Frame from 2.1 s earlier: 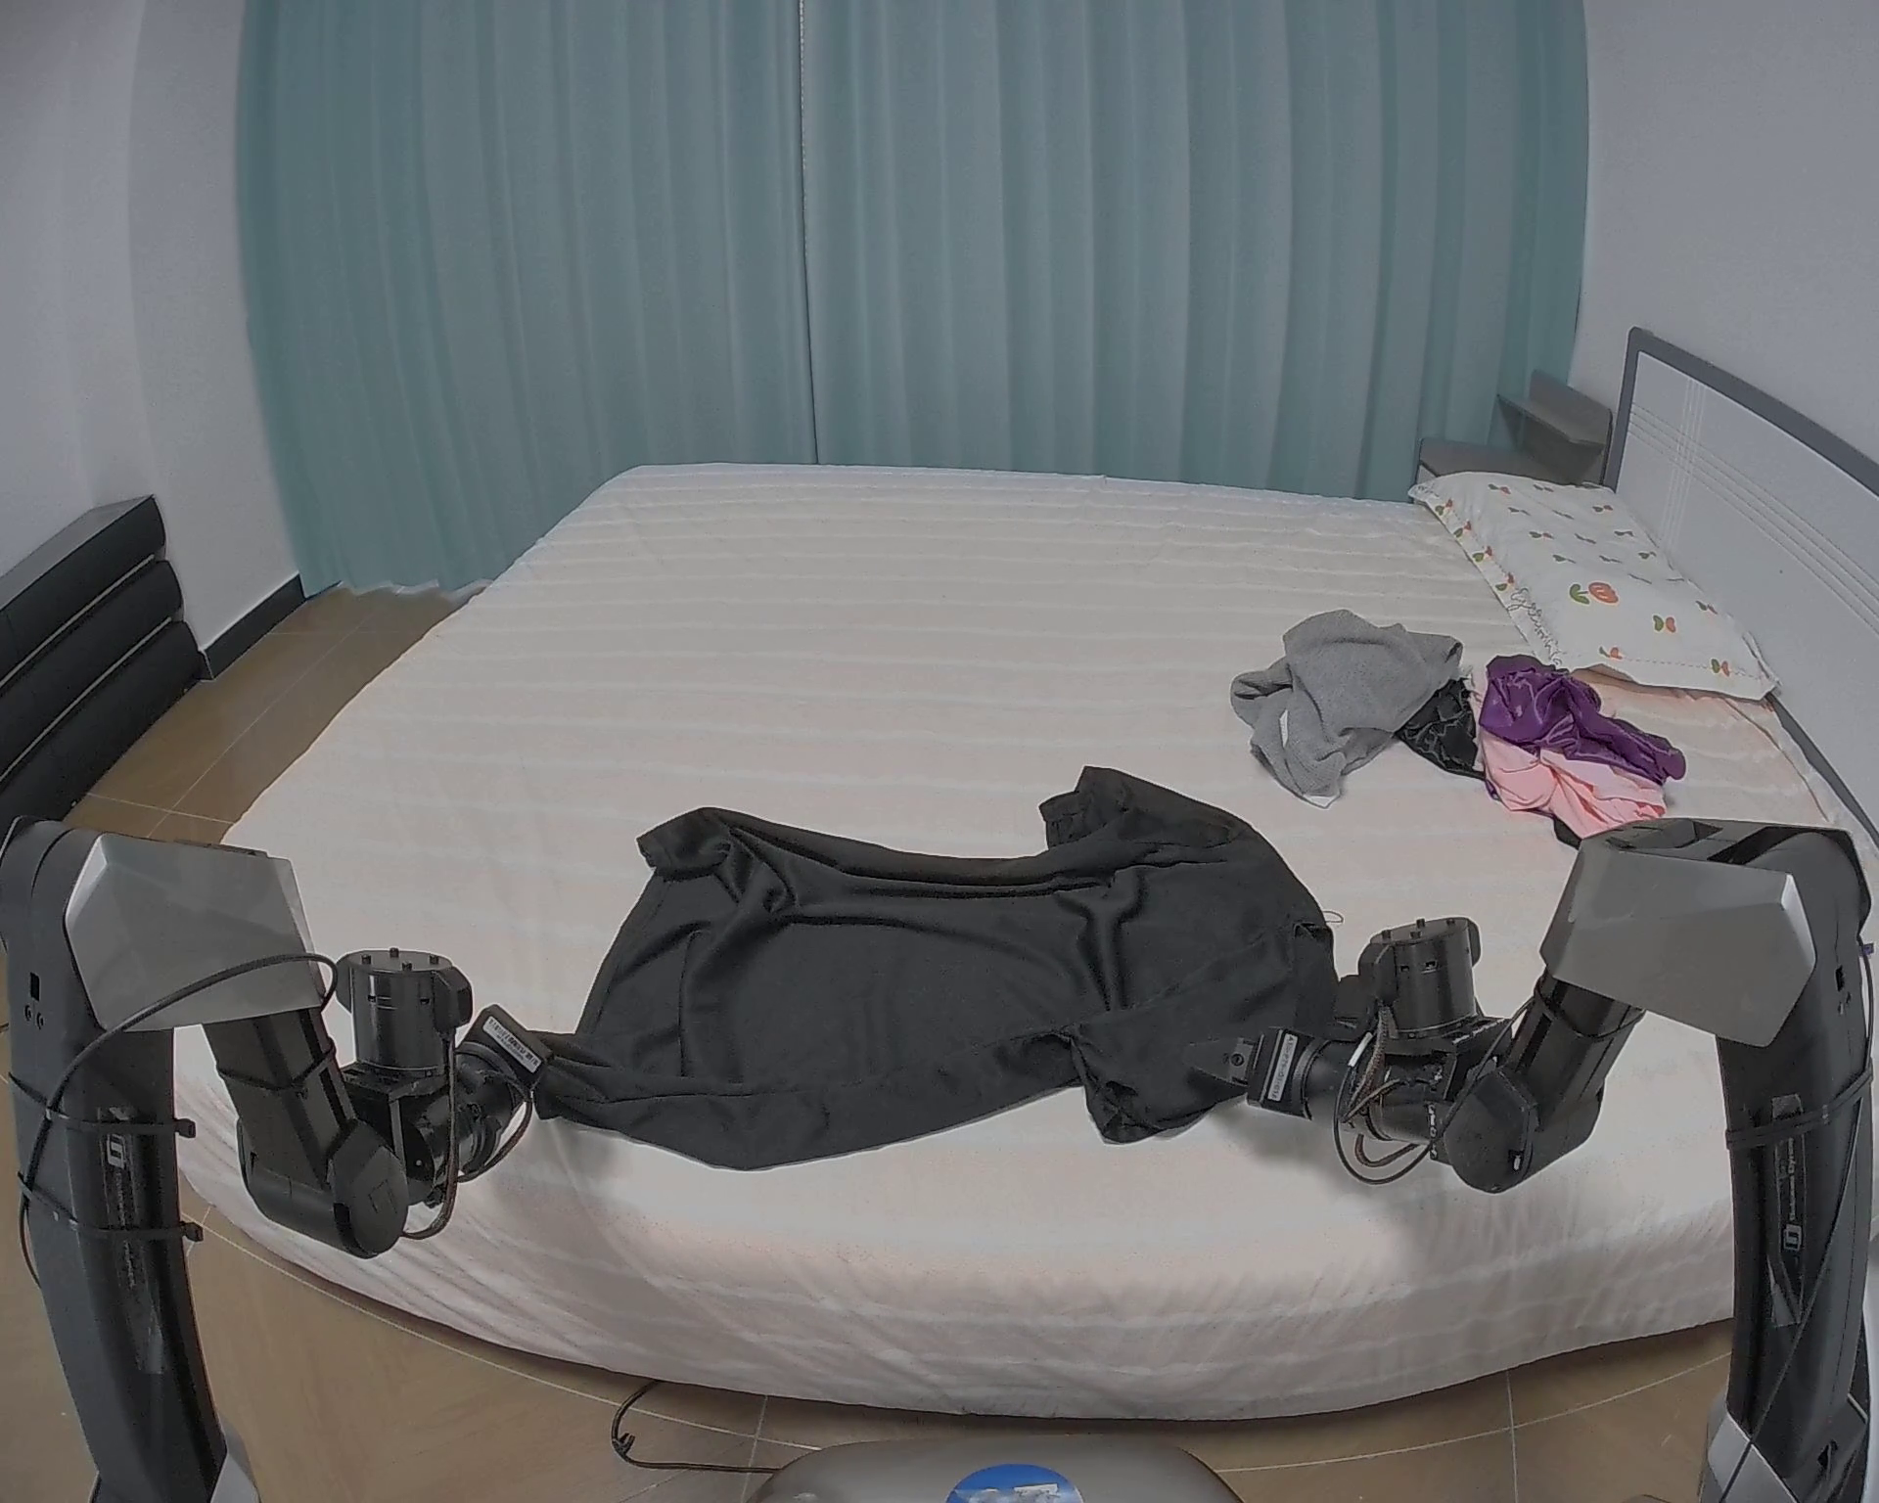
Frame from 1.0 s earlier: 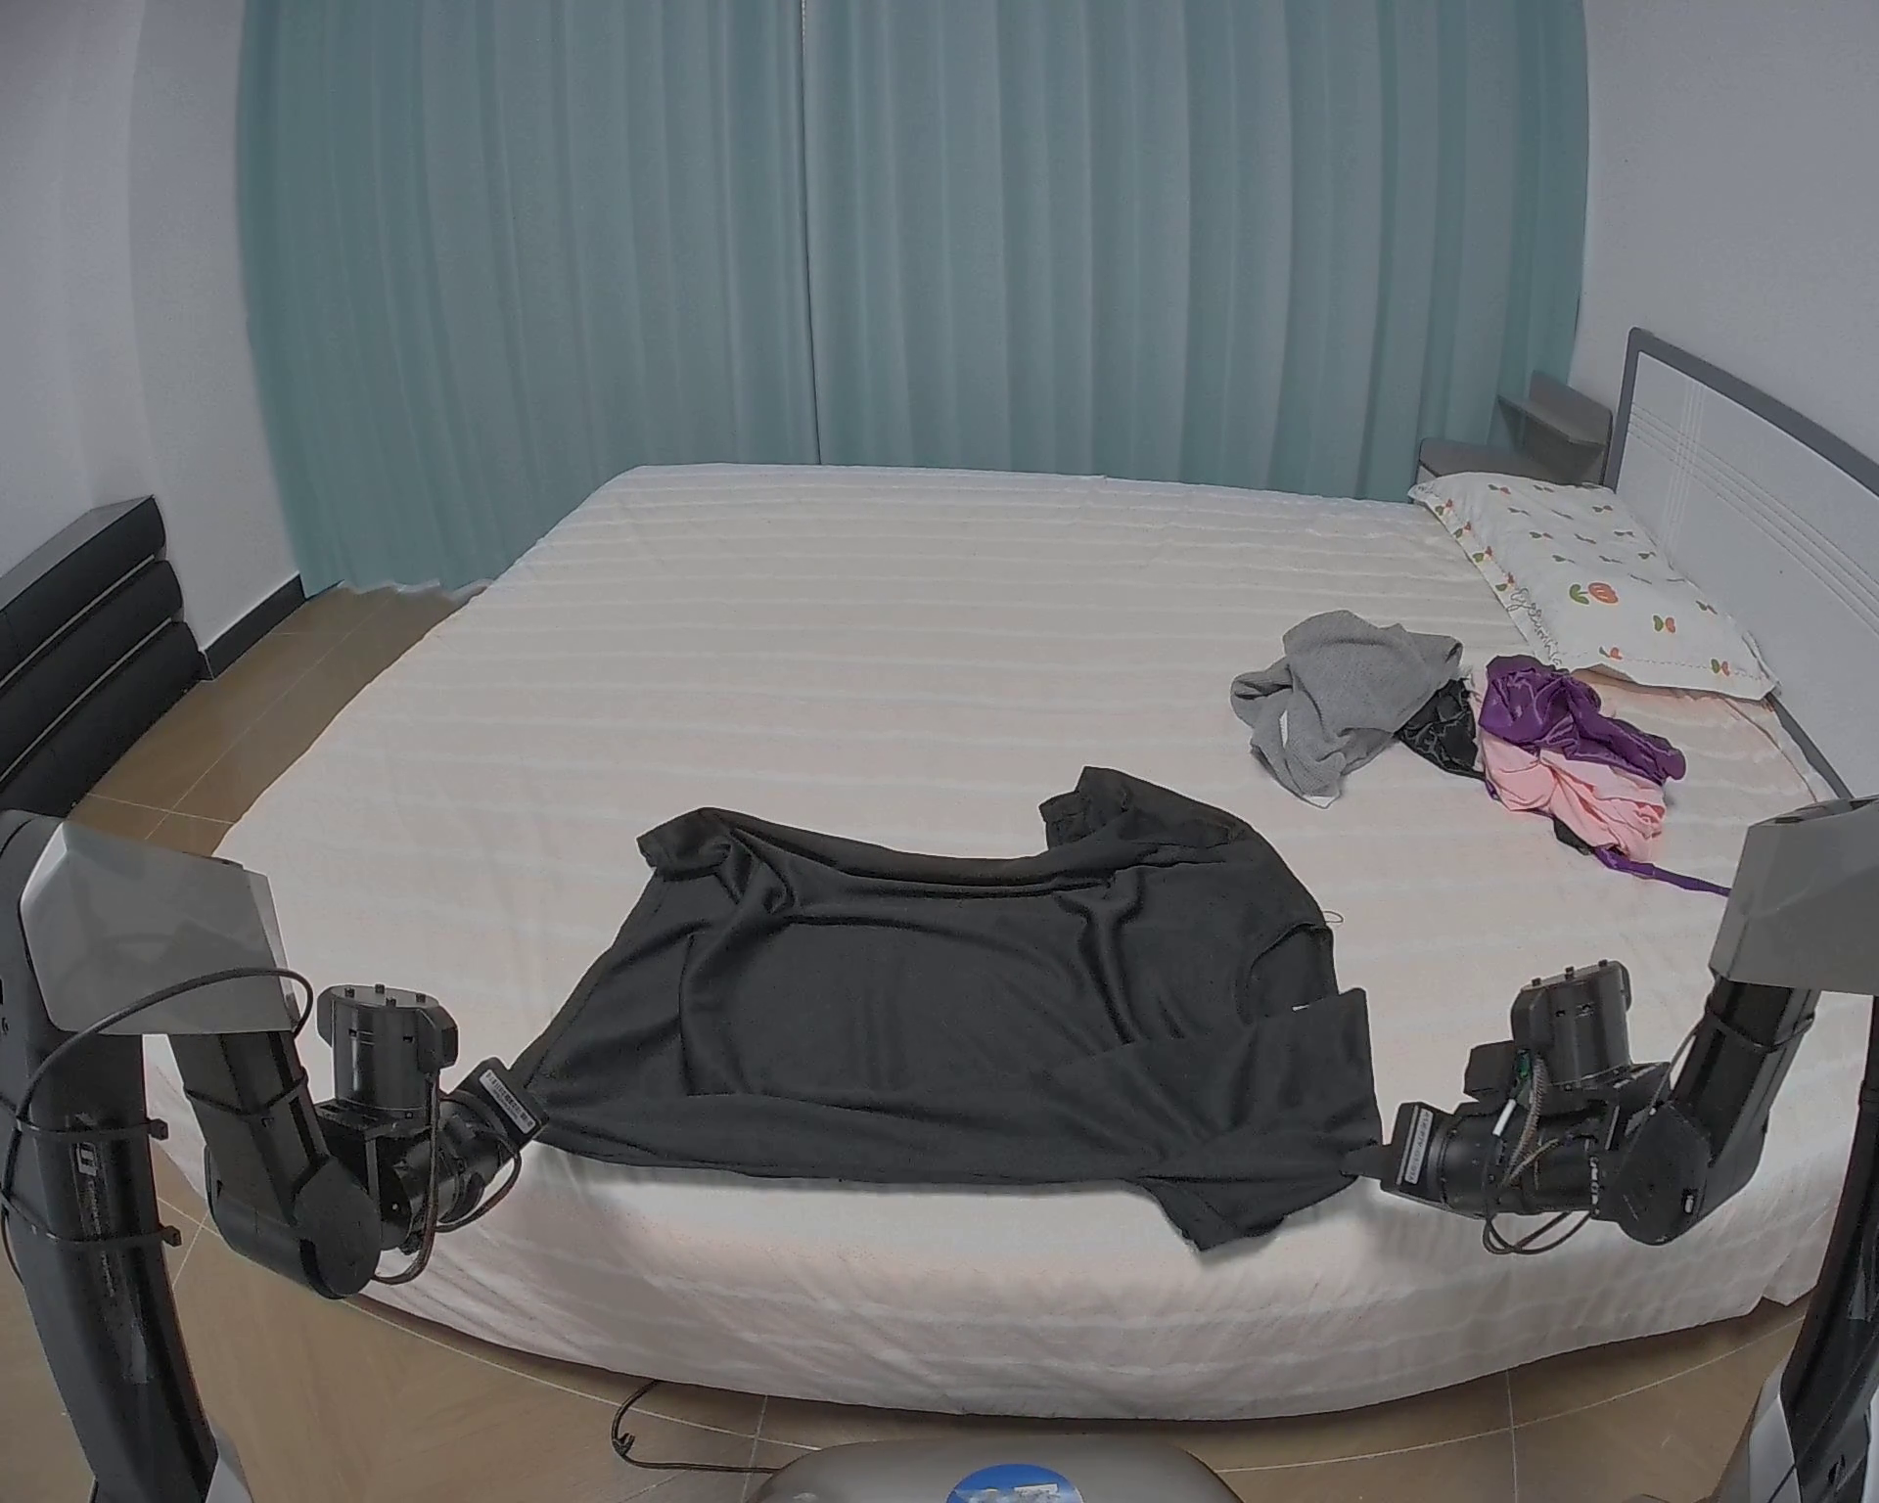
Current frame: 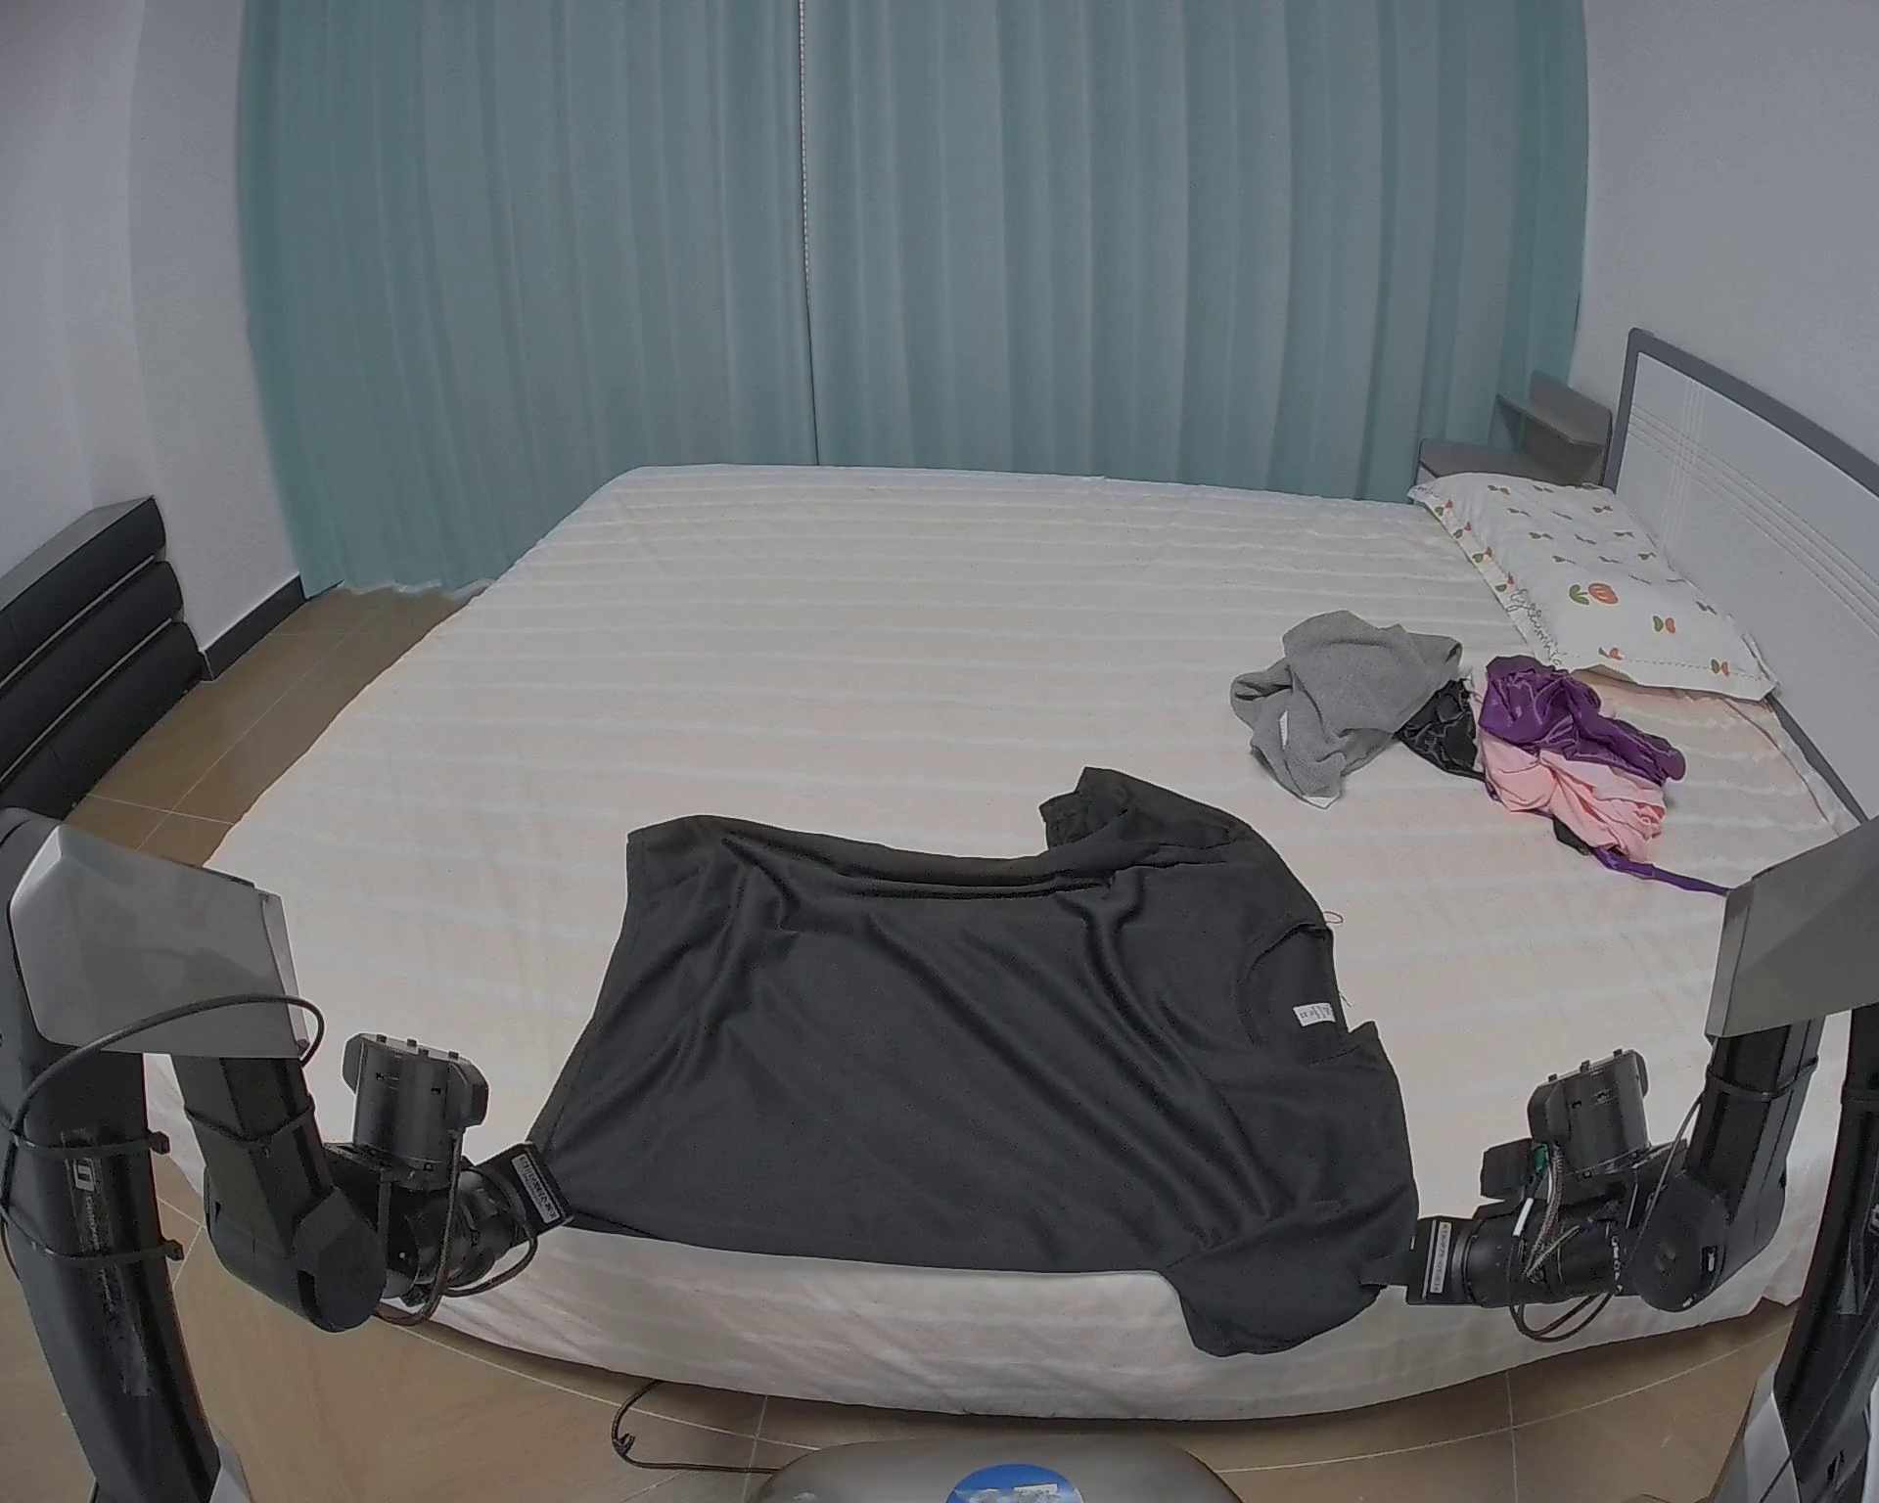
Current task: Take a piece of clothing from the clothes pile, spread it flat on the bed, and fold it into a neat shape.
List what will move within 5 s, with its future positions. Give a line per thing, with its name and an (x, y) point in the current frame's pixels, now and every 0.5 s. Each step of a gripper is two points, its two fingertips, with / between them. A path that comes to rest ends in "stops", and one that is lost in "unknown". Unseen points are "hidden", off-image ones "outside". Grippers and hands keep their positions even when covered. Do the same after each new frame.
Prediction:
black T-shirt: (986, 1063) (986, 1063) (986, 1063) (986, 1066) (986, 1071) (986, 1071) (981, 1068) (1019, 1080) (1025, 1133) (1013, 1142) (956, 1156)
robot's left gripper: (531, 1200)/(537, 1197) (530, 1199)/(536, 1196) (528, 1199)/(534, 1196) (517, 1208)/(524, 1205) (475, 1232)/(573, 1191) (467, 1175)/(566, 1112) (470, 1151)/(557, 1074) (472, 1155)/(561, 1079) (485, 1160)/(576, 1086) (496, 1163)/(589, 1090) (488, 1147)/(577, 1070)
robot's right gripper: (1370, 1272)/(1390, 1274) (1312, 1209)/(1407, 1222) (1384, 1205)/(1396, 1207) (1416, 1239)/(1422, 1240) (1375, 1199)/(1454, 1218) (1393, 1107)/(1467, 1161) stops

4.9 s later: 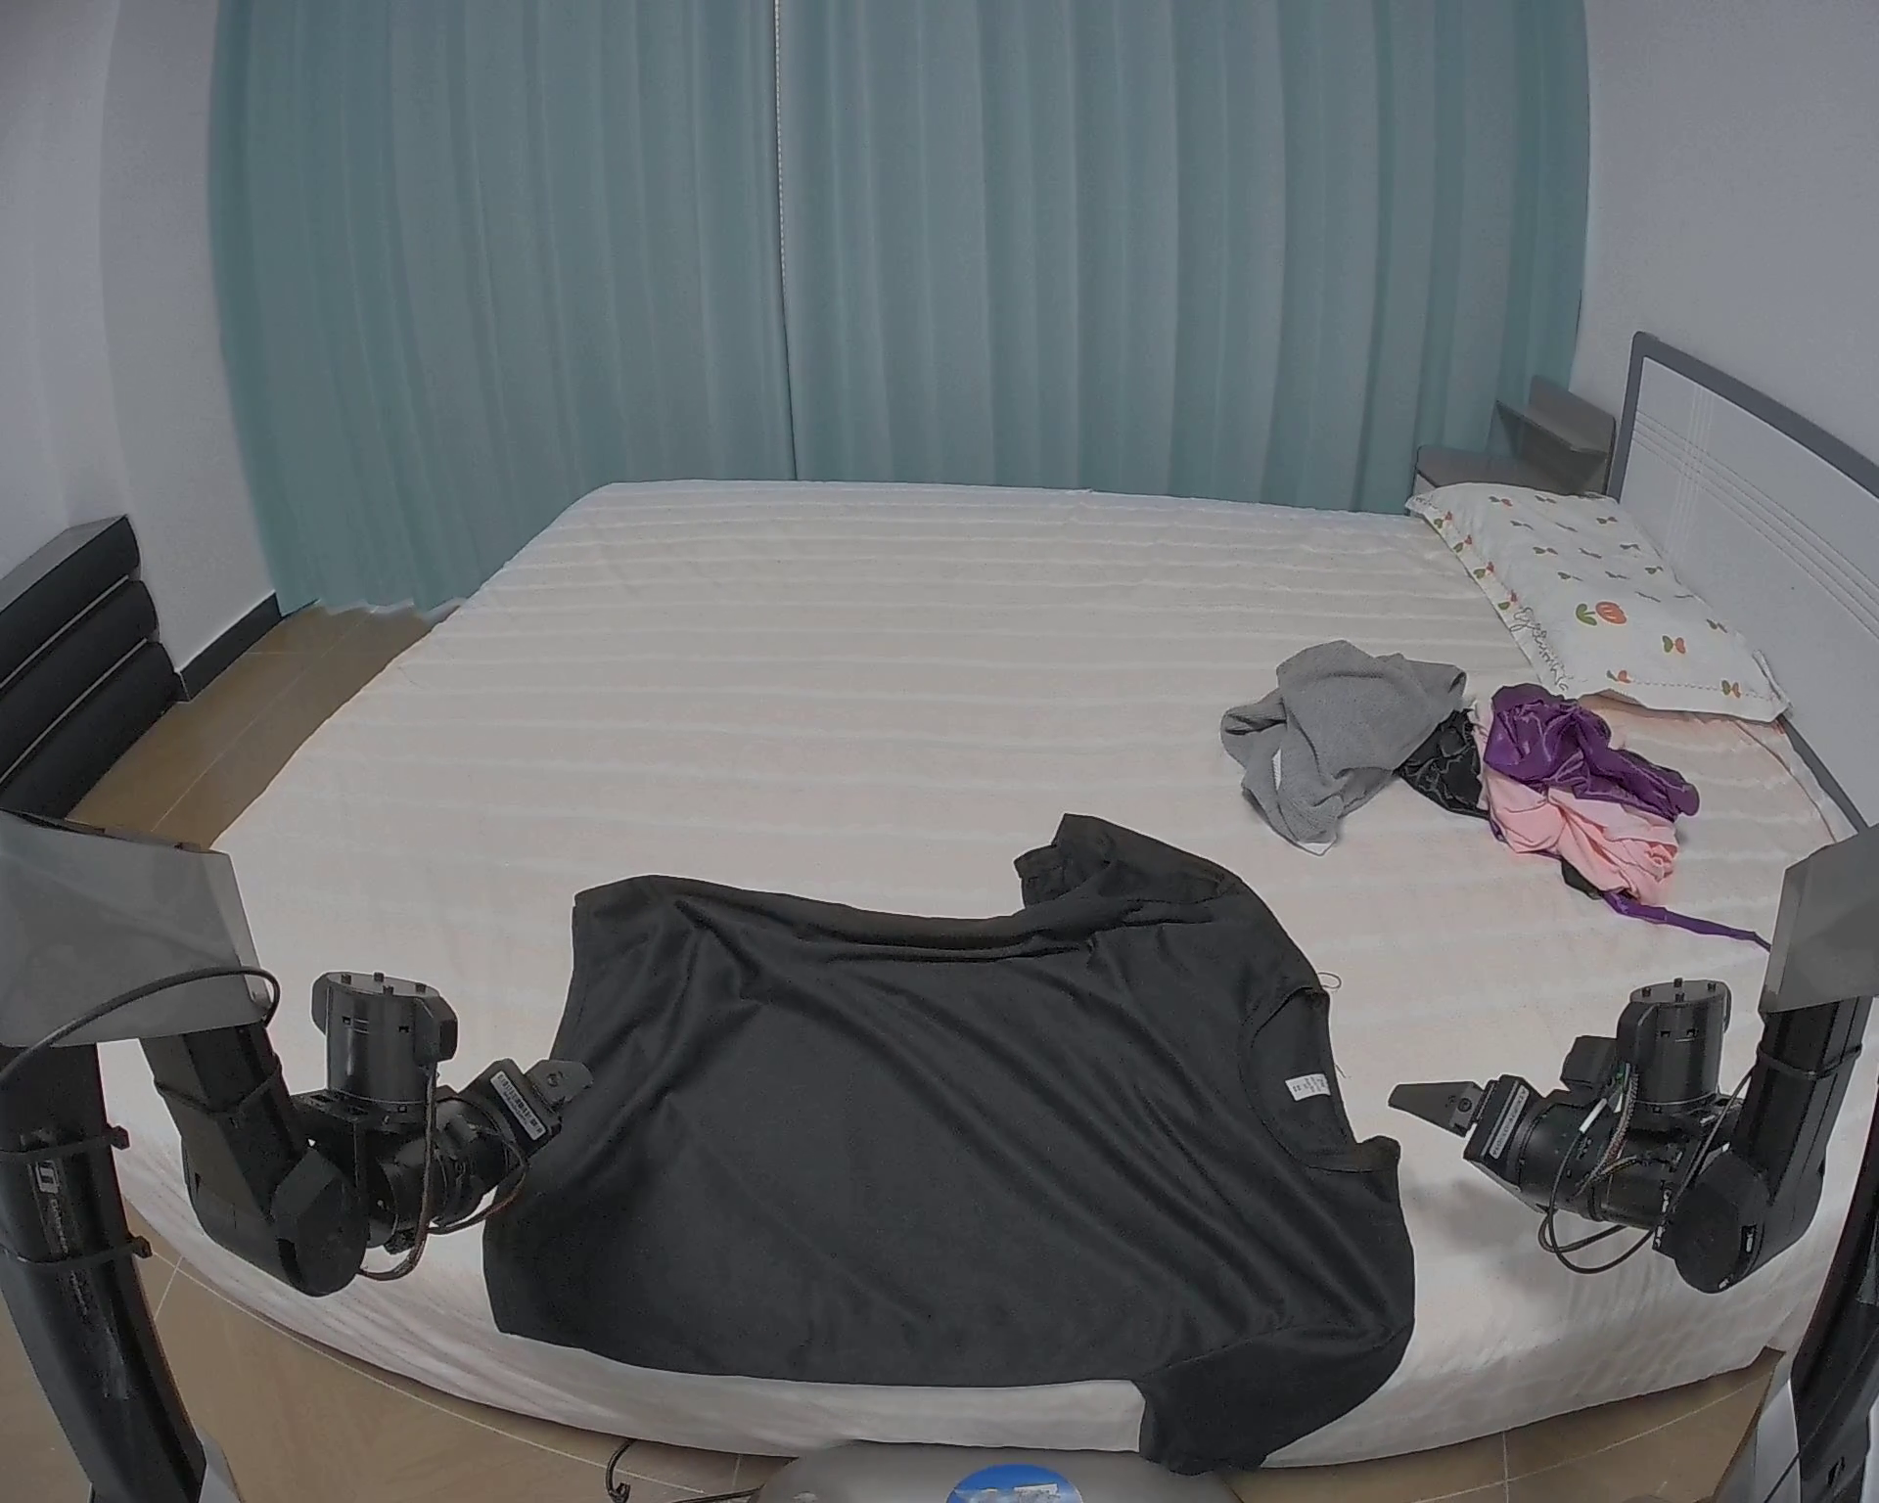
black T-shirt: (957, 1148) (951, 1188) stops
robot's left gripper: (490, 1154)/(581, 1079) (485, 1142)/(571, 1062) (498, 1051)/(578, 968) (535, 946)/(616, 880) (557, 958)/(622, 911) (575, 899)/(579, 895) stops
robot's right gripper: (1396, 1098)/(1468, 1153) (1388, 1107)/(1462, 1161) (1383, 1108)/(1456, 1163) (1382, 1107)/(1452, 1167) (1370, 1112)/(1441, 1171) (1308, 1012)/(1383, 1066) (1214, 894)/(1298, 937) (1195, 897)/(1280, 937) (1194, 907)/(1278, 947) (1208, 891)/(1290, 931) (1245, 909)/(1249, 912)

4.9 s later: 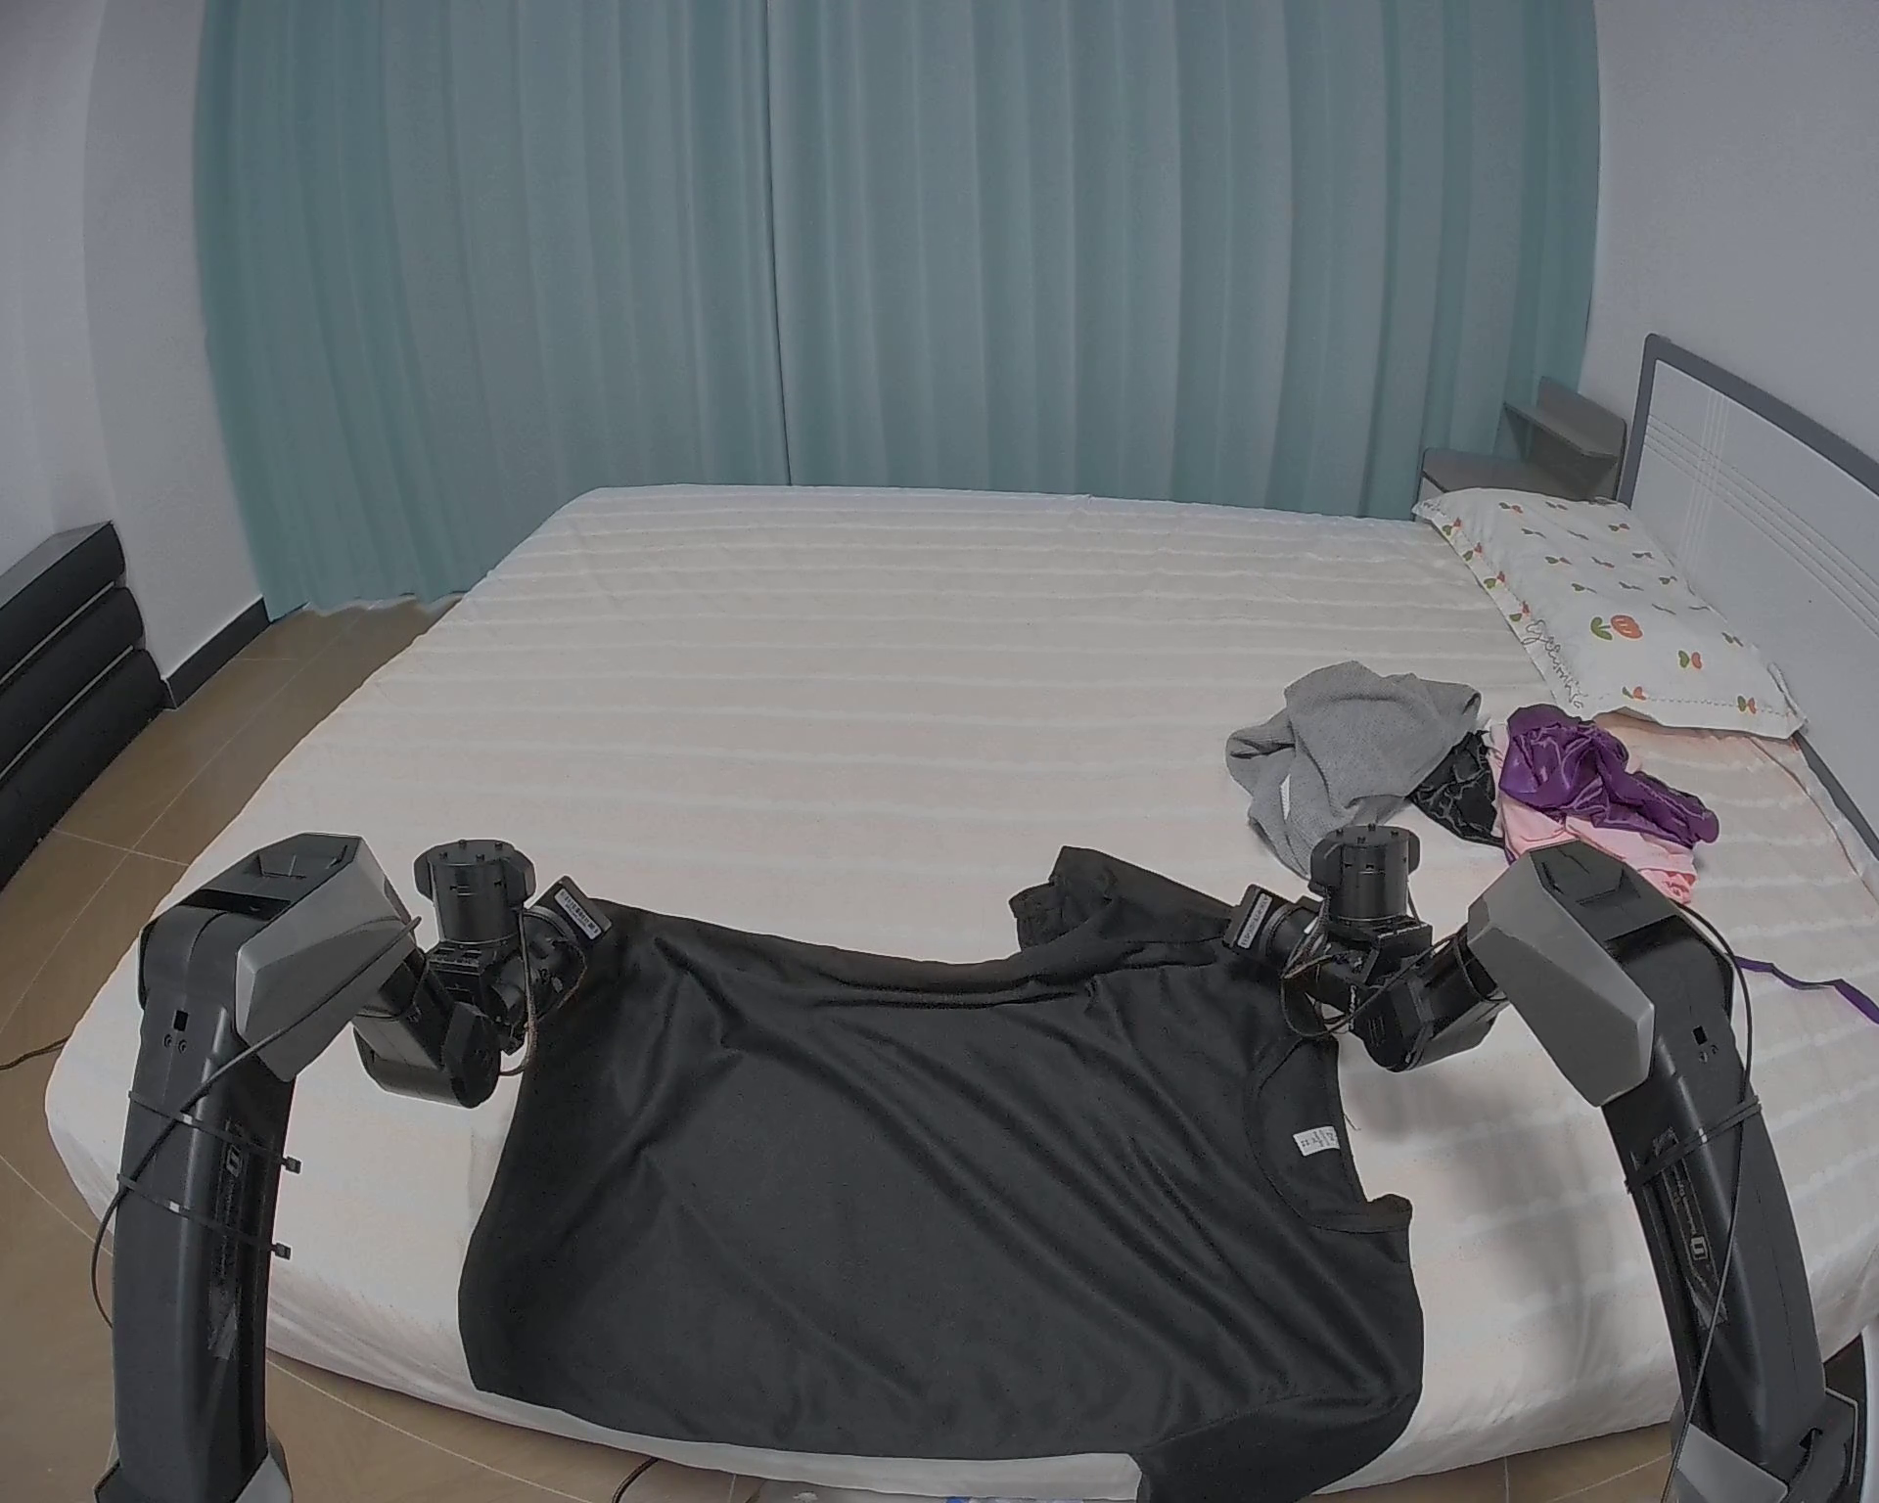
black T-shirt: (948, 1201) (948, 1192) (954, 1154) (953, 1145) (952, 1136) (951, 1132) (951, 1136) (951, 1136) (952, 1129) (954, 1095) (954, 1077)
robot's left gripper: (573, 913)/(577, 910) (573, 903)/(576, 899) (562, 855)/(566, 851) (547, 820)/(551, 816) (562, 840)/(566, 836) (558, 885)/(593, 849) (535, 921)/(604, 852) (513, 966)/(581, 887) (514, 1109)/(580, 1015) (509, 1129)/(573, 1033) (507, 1132)/(571, 1035)
robot's right gripper: (1242, 915)/(1248, 918) (1266, 878)/(1270, 881) (1311, 808)/(1316, 810) (1328, 740)/(1333, 743) (1315, 787)/(1320, 789) (1272, 835)/(1332, 862) (1281, 849)/(1364, 892) (1328, 913)/(1405, 973) (1369, 1045)/(1428, 1119) (1368, 1076)/(1429, 1150) (1367, 1077)/(1428, 1152)

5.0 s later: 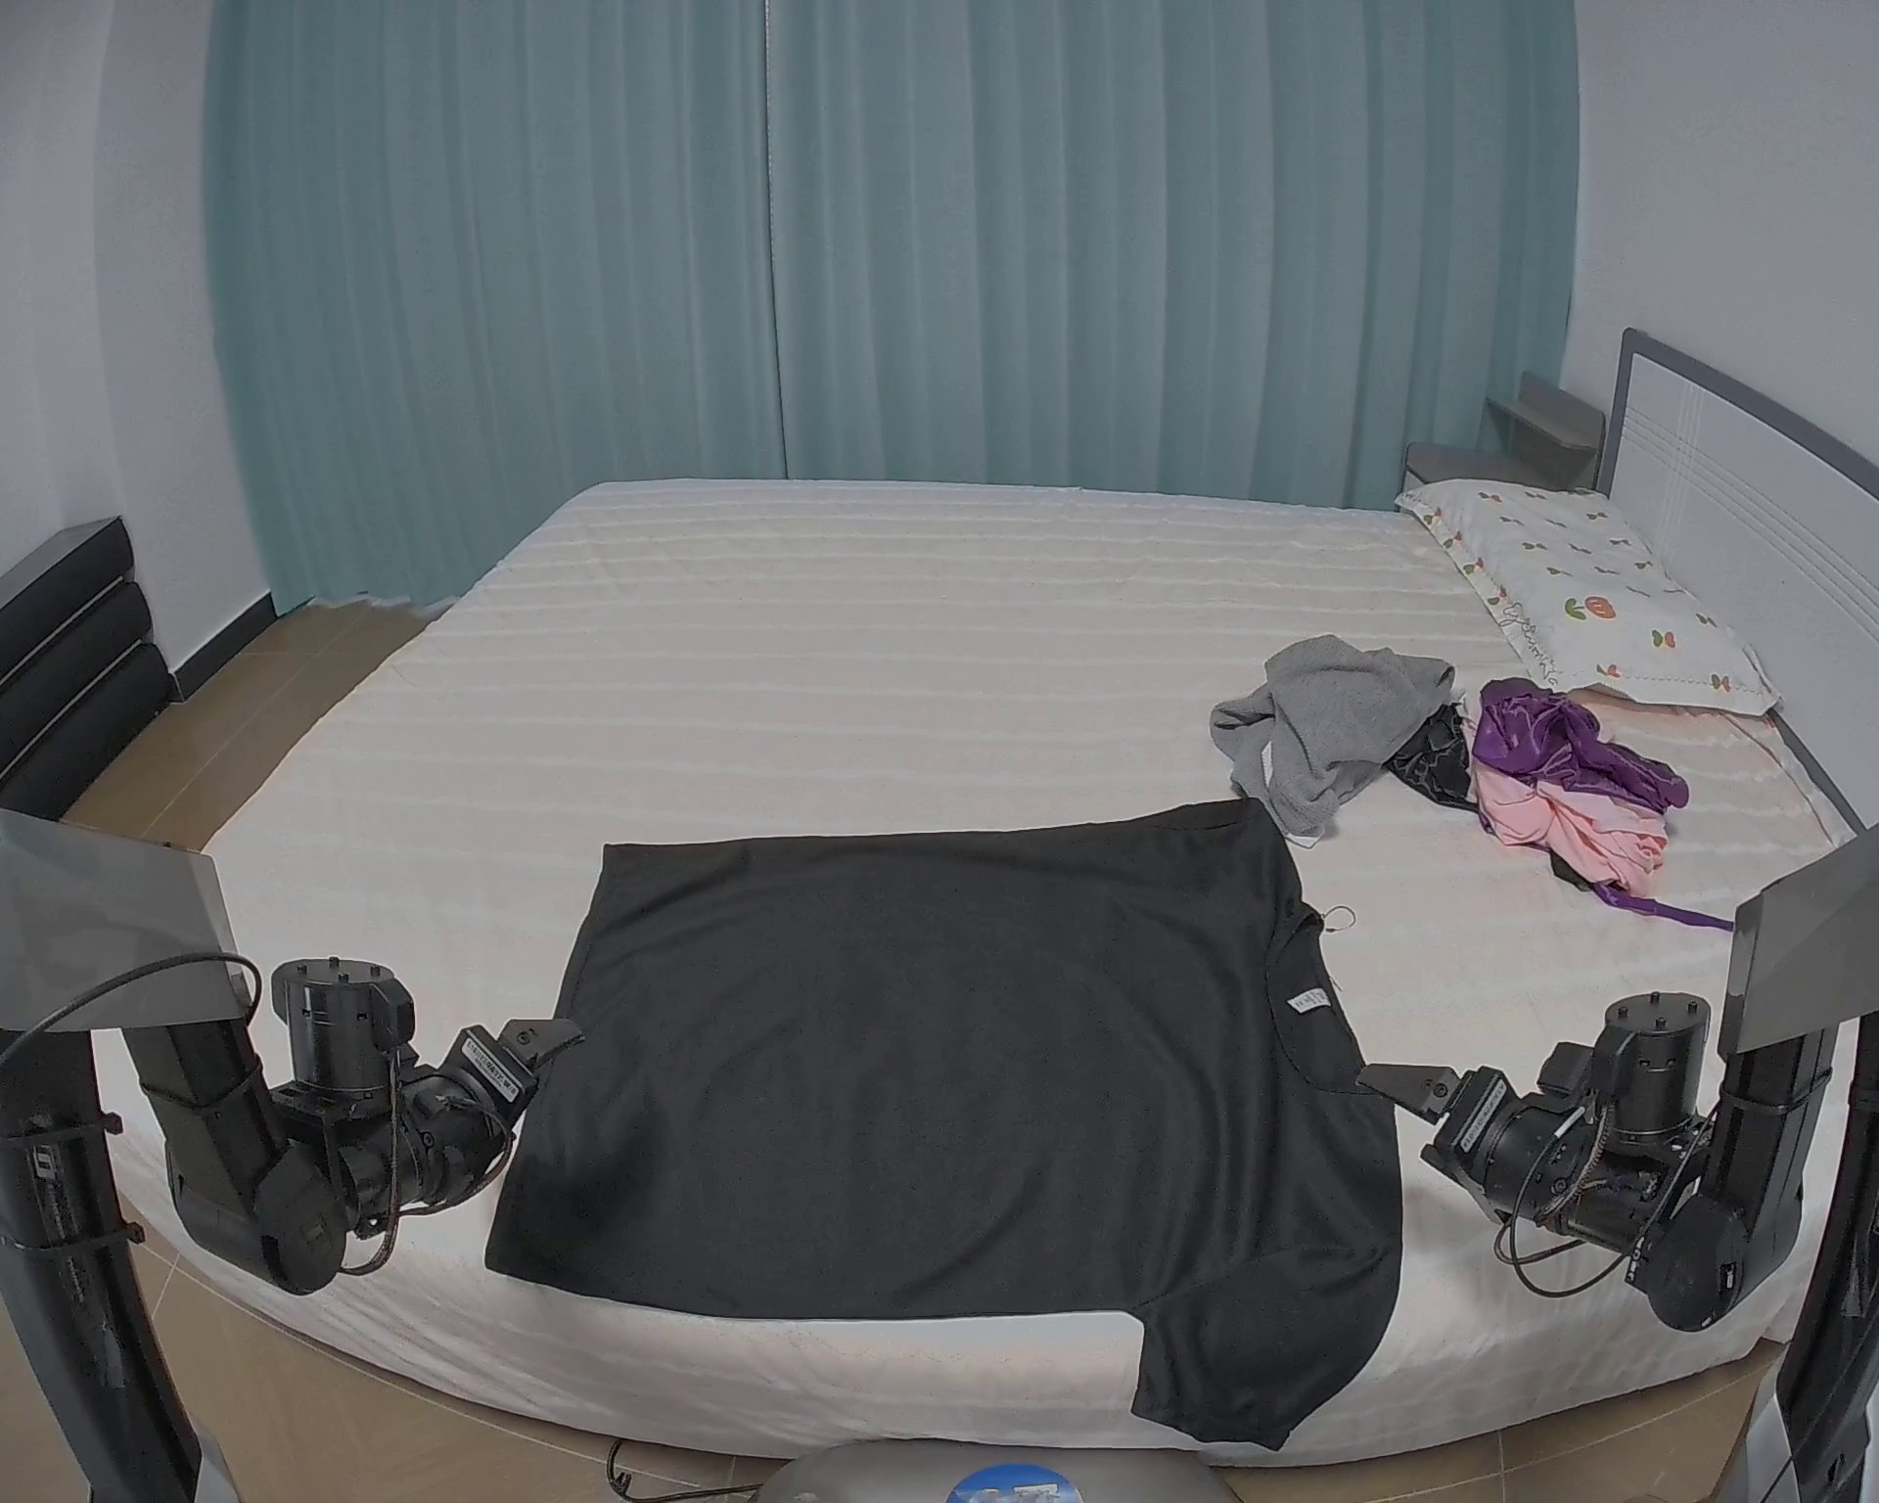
black T-shirt: (954, 1077) (943, 1056) (932, 1034) (925, 1022) stops
robot's left gripper: (507, 1132)/(571, 1035) (507, 1138)/(571, 1042) (497, 1141)/(561, 1045) (470, 1172)/(557, 1106) (459, 1196)/(552, 1142) (474, 1187)/(556, 1143) (498, 1164)/(503, 1161) (494, 1168)/(499, 1165) (485, 1157)/(490, 1154) stops
robot's right gripper: (1367, 1077)/(1428, 1152) (1365, 1080)/(1426, 1154) (1360, 1093)/(1422, 1166) (1359, 1099)/(1421, 1171) (1354, 1103)/(1417, 1175) (1346, 1109)/(1411, 1179) (1341, 1118)/(1407, 1187) (1304, 1140)/(1378, 1197) (1263, 1124)/(1347, 1168) (1304, 1121)/(1312, 1125) (1329, 1054)/(1334, 1057)

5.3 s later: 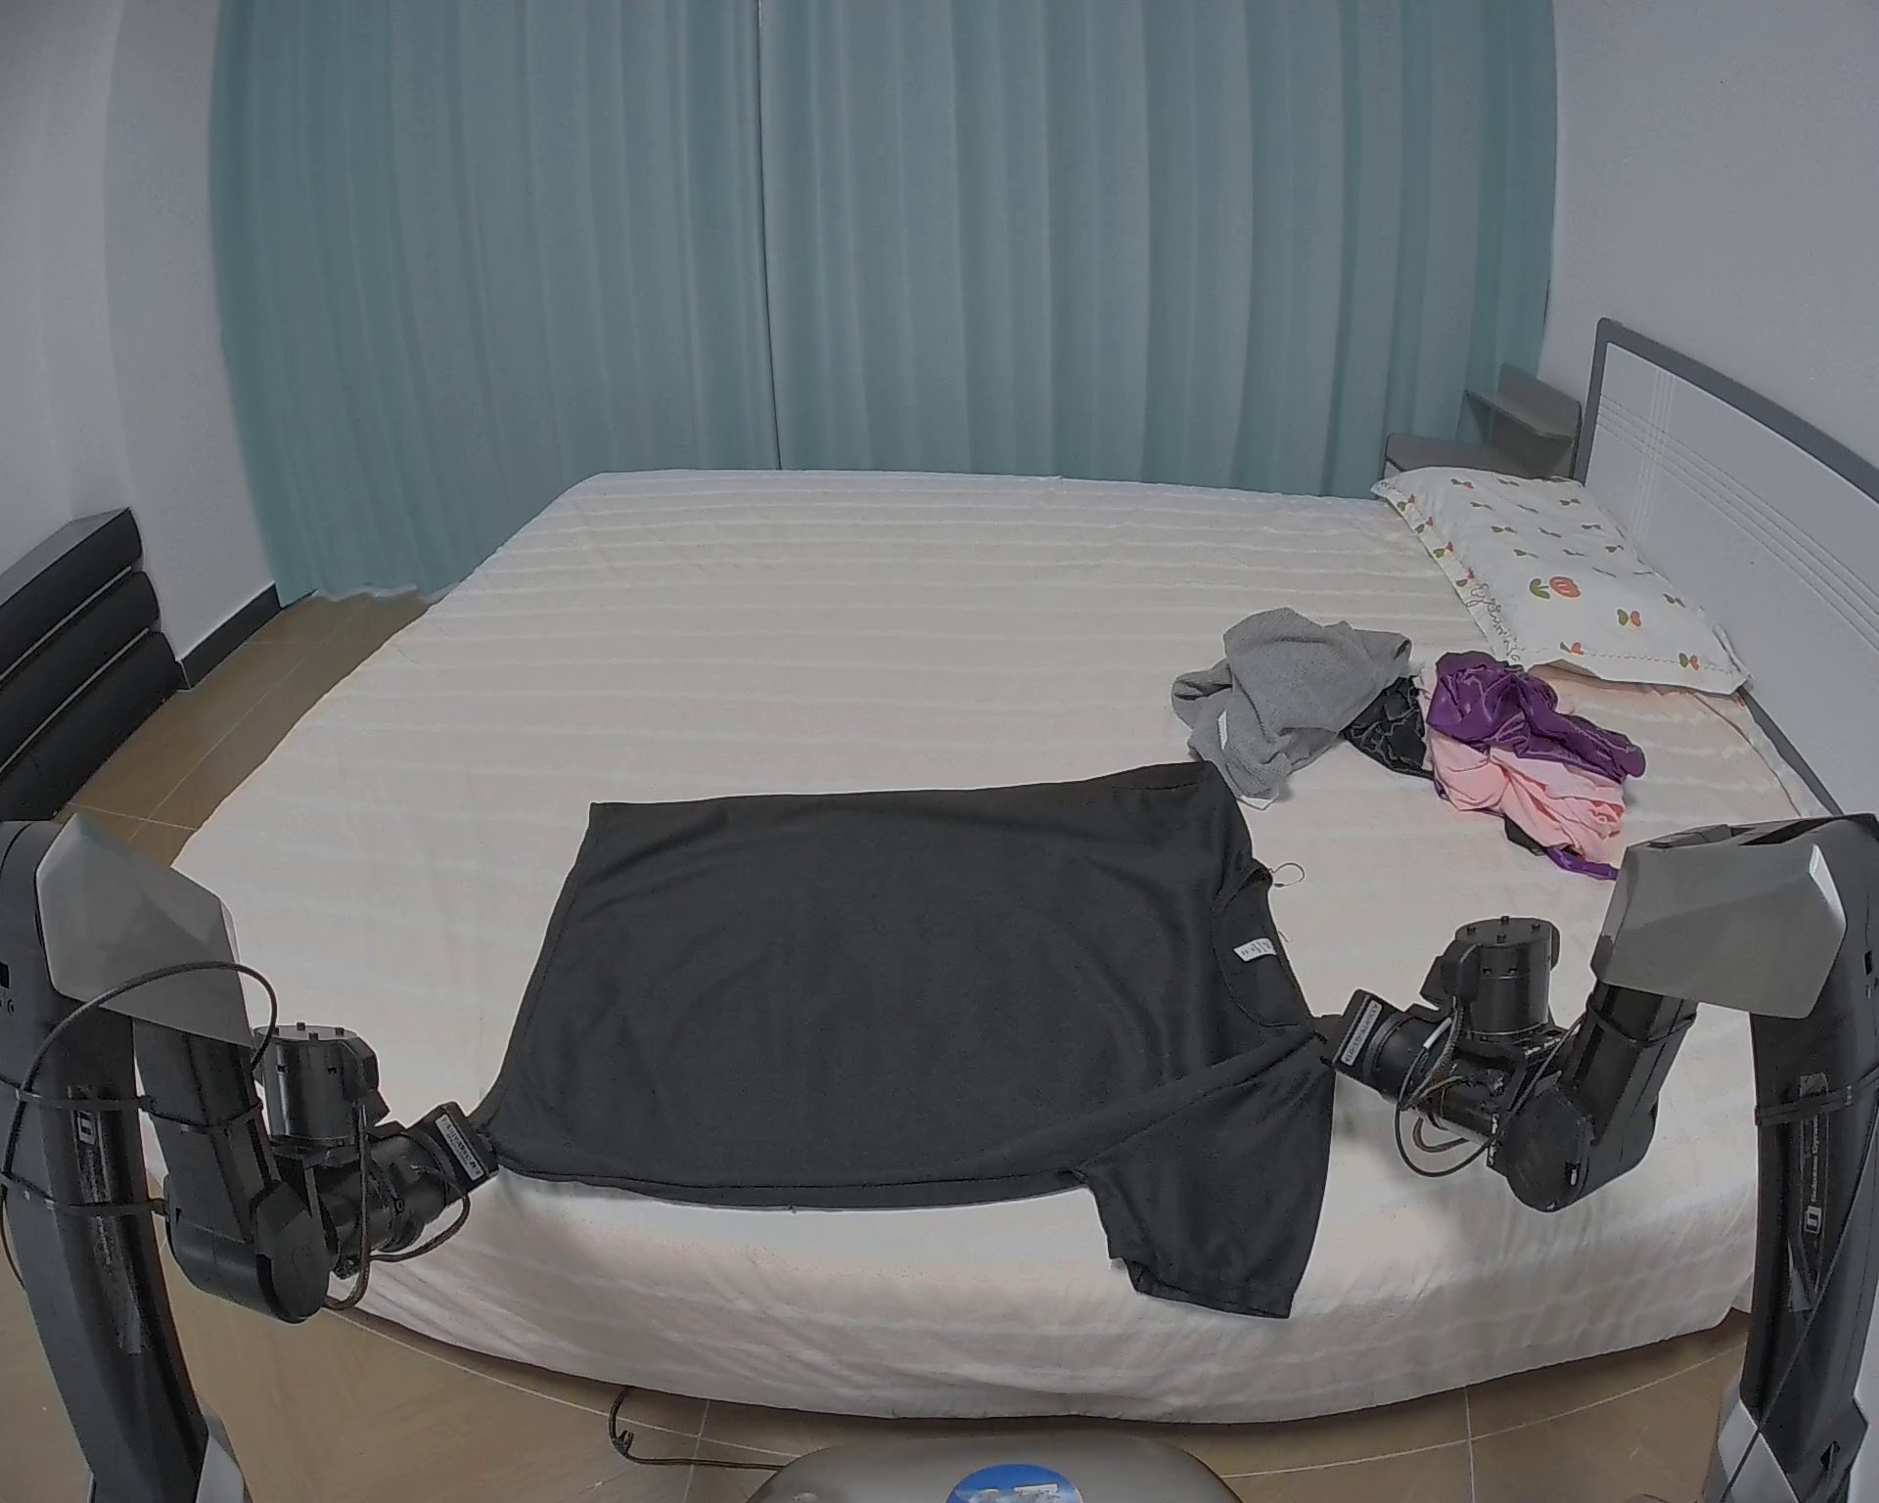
black T-shirt: (928, 1004) (928, 1000) (928, 998) (928, 998) (928, 998) (928, 998) (934, 1004) (931, 1007) (931, 1022) (931, 1045) (935, 1070)
robot's left gripper: (478, 1149)/(483, 1146) (479, 1149)/(484, 1146) (479, 1149)/(484, 1145) (479, 1148)/(484, 1145) (479, 1148)/(484, 1145) (479, 1150)/(484, 1147) (468, 1145)/(473, 1141) (444, 1157)/(450, 1154) (429, 1181)/(435, 1180) (428, 1217)/(435, 1217) (428, 1242)/(435, 1242)
robot's right gripper: (1327, 1026)/(1331, 1028) (1291, 1008)/(1350, 1040) (1286, 1080)/(1373, 1113) (1246, 1156)/(1336, 1173) (1236, 1159)/(1305, 1171) (1285, 1169)/(1290, 1170) (1325, 1177)/(1329, 1178) (1350, 1206)/(1355, 1207) (1361, 1238)/(1366, 1239) (1366, 1273)/(1371, 1273) (1383, 1324)/(1388, 1324)

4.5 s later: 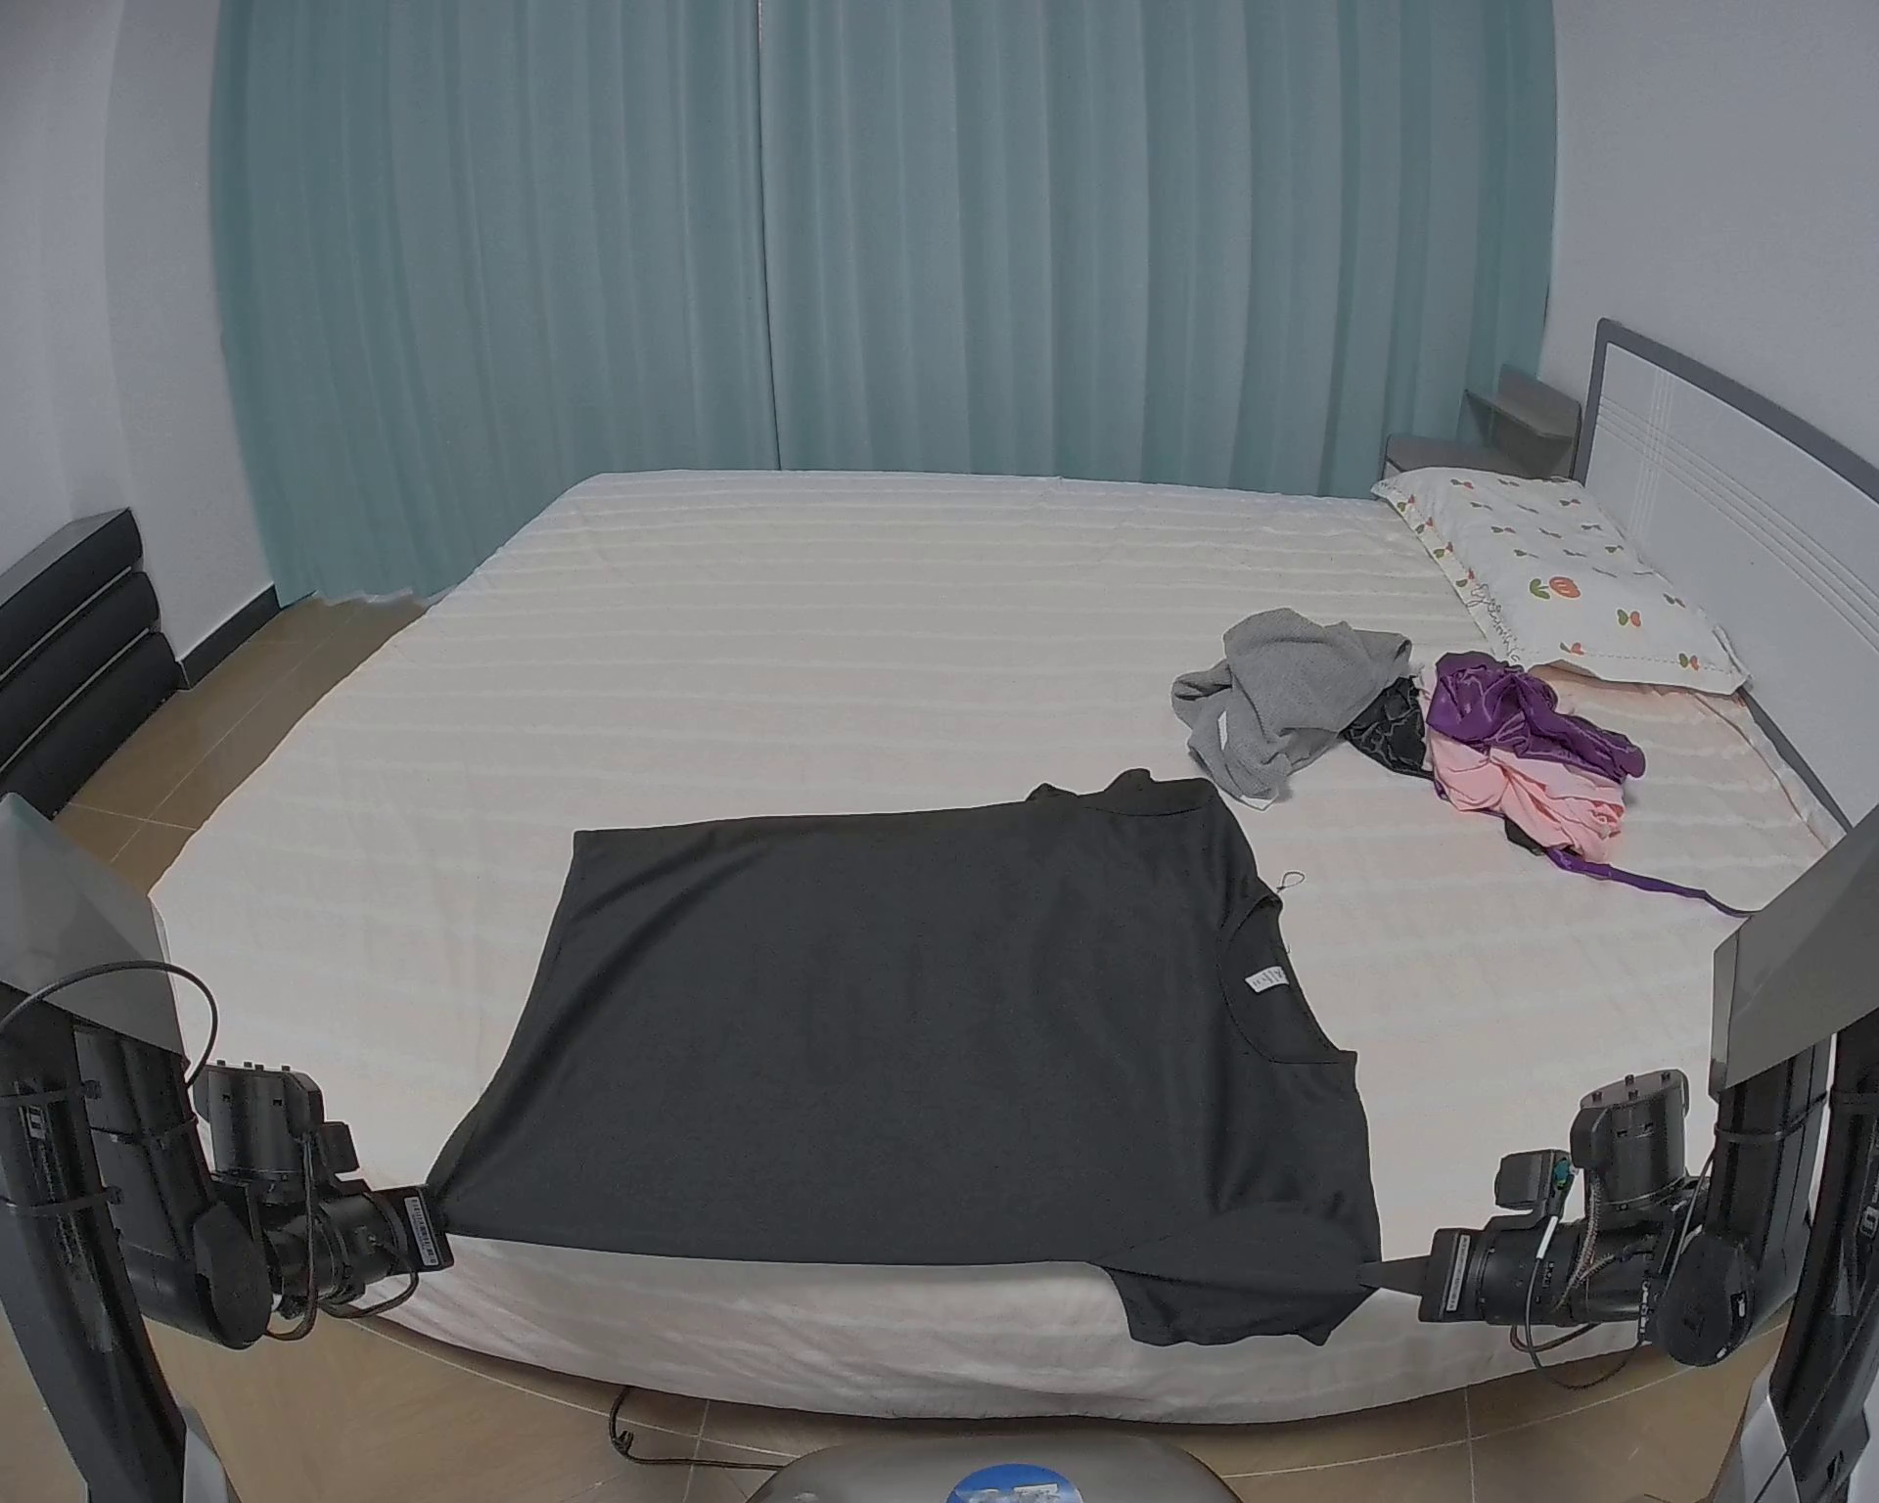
black T-shirt: (931, 1045) (935, 1070) (935, 1091) (933, 1108) (931, 1116) (934, 1087) (938, 1059) stops
robot's left gripper: (428, 1217)/(435, 1217) (428, 1242)/(435, 1242) (411, 1271)/(417, 1272) (398, 1292)/(404, 1293) (388, 1253)/(395, 1254) (398, 1119)/(404, 1116) (397, 1086)/(403, 1083) (378, 1116)/(384, 1115) (375, 1147)/(382, 1147) (394, 1105)/(400, 1104) (430, 1081)/(436, 1080)
robot's right gripper: (1366, 1273)/(1371, 1273) (1383, 1324)/(1388, 1324) (1400, 1363)/(1405, 1362) (1413, 1379)/(1419, 1377) (1412, 1321)/(1417, 1320) (1403, 1197)/(1409, 1197) (1409, 1134)/(1414, 1134) (1428, 1151)/(1433, 1150) (1435, 1187)/(1440, 1187) (1408, 1140)/(1413, 1140) (1385, 1107)/(1390, 1108)

